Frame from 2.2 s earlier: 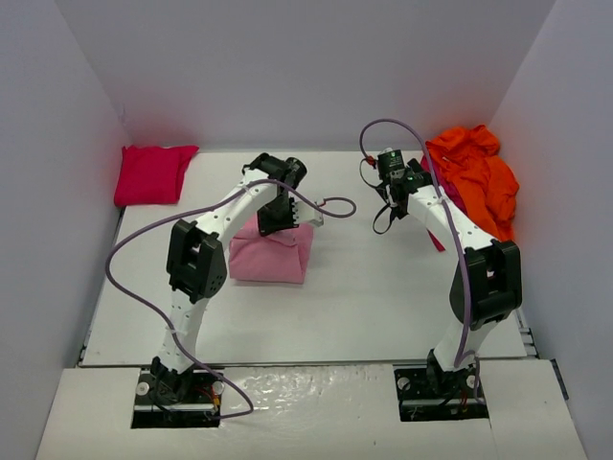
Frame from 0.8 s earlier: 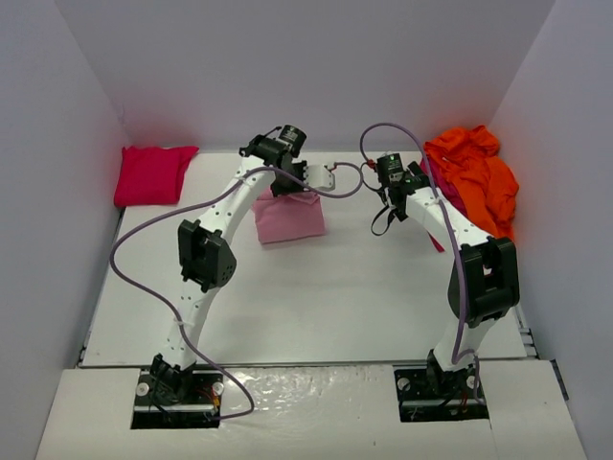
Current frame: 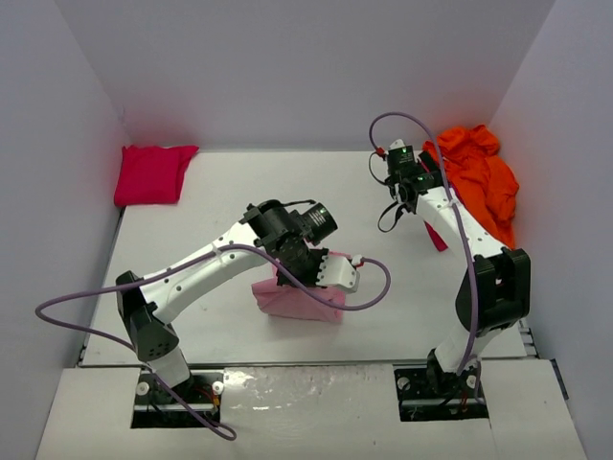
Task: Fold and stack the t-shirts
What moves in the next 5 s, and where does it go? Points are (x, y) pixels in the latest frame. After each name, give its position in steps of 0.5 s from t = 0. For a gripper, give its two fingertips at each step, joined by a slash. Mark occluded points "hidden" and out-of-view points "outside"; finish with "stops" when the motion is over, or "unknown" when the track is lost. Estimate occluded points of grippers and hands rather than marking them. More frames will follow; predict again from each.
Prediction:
pink folded t-shirt: (302, 289) (306, 306) (305, 314) (304, 315) (306, 311) stops
robot's left gripper: (297, 282)/(296, 286) (301, 283)/(300, 287) (310, 295)/(308, 299) (306, 295)/(305, 298) (317, 246)/(314, 265) (306, 232)/(308, 254) (271, 265)/(280, 275) (282, 281)/(287, 286) (264, 272)/(271, 278) (206, 225)/(226, 231) (188, 213)/(213, 219)
robot's right gripper: (423, 199)/(444, 184) (425, 199)/(449, 184) (427, 201)/(450, 186) (426, 202)/(449, 187) (426, 204)/(449, 189) (428, 200)/(452, 185) (431, 194)/(460, 181) (431, 200)/(460, 186) (402, 210)/(404, 209) (347, 278)/(348, 276) (330, 316)/(331, 314)

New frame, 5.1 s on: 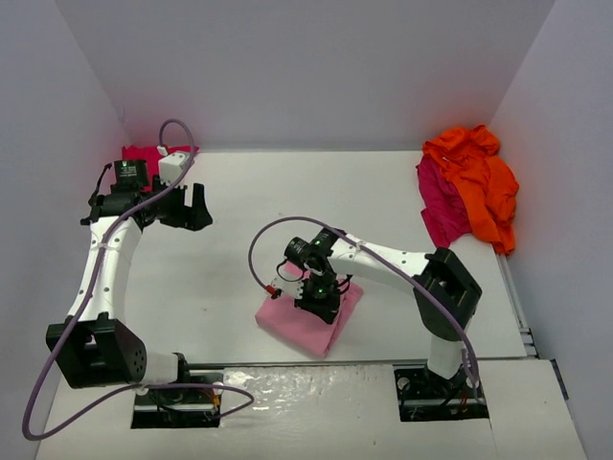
pink folded t-shirt: (307, 309) (310, 292) (309, 265) (297, 269) (292, 269) (289, 268) (289, 268) (289, 268) (289, 268) (293, 272) (289, 278)
robot's left gripper: (187, 213)/(213, 220) (185, 213)/(211, 220) (189, 216)/(214, 222) (201, 227)/(224, 230) (228, 247)/(249, 248) (234, 262)/(255, 261) (242, 268)/(265, 268) (251, 268)/(272, 266) (254, 269)/(274, 265) (261, 269)/(279, 262) (275, 272)/(279, 271)
robot's right gripper: (329, 322)/(329, 320) (344, 303)/(344, 301) (342, 260)/(343, 258) (325, 267)/(326, 265) (326, 241)/(327, 238) (374, 189)/(376, 187) (369, 200)/(370, 197) (364, 215)/(365, 213) (352, 260)/(354, 258) (338, 274)/(339, 273) (321, 288)/(322, 286)

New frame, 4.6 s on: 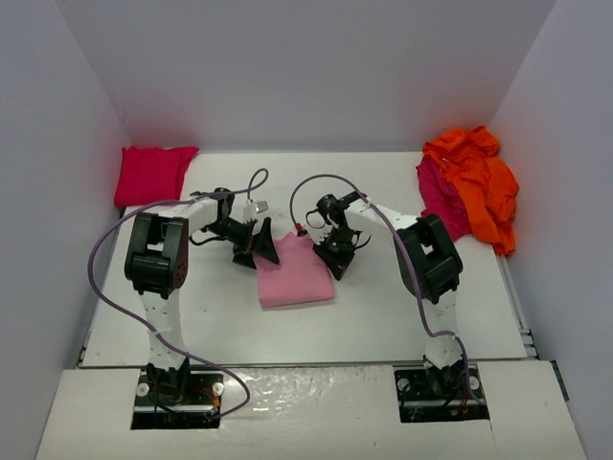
pink folded t-shirt: (293, 272) (288, 277) (276, 267) (226, 216) (177, 167) (151, 166) (148, 166) (145, 166) (138, 167) (150, 163) (149, 165)
robot's left gripper: (262, 269)/(280, 263) (278, 274)/(280, 273) (261, 260)/(263, 261) (191, 195)/(194, 197) (167, 148)/(170, 151) (133, 161)/(137, 163) (131, 164)/(134, 166) (123, 166)/(126, 167) (118, 168)/(121, 170) (124, 153)/(153, 165) (108, 117)/(145, 128)
robot's right gripper: (336, 278)/(337, 277) (321, 289)/(322, 287) (329, 274)/(330, 272) (347, 244)/(348, 243) (347, 245)/(348, 244) (347, 248)/(348, 246) (345, 246)/(346, 244) (345, 246)/(346, 244) (345, 247)/(346, 246) (345, 250)/(346, 249) (346, 244)/(347, 243)

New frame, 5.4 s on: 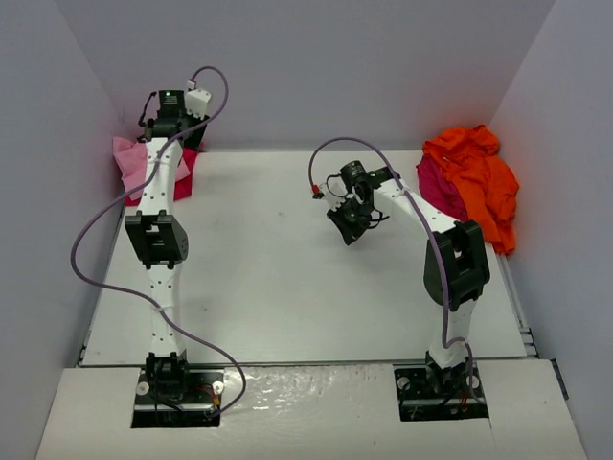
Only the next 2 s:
robot's left gripper: (184, 139)/(197, 144) (203, 168)/(205, 168) (189, 176)/(191, 176) (174, 181)/(175, 181) (147, 152)/(174, 156)
robot's right gripper: (346, 244)/(348, 243) (348, 246)/(349, 245) (348, 246)/(349, 245) (348, 248)/(349, 246) (352, 239)/(359, 232)

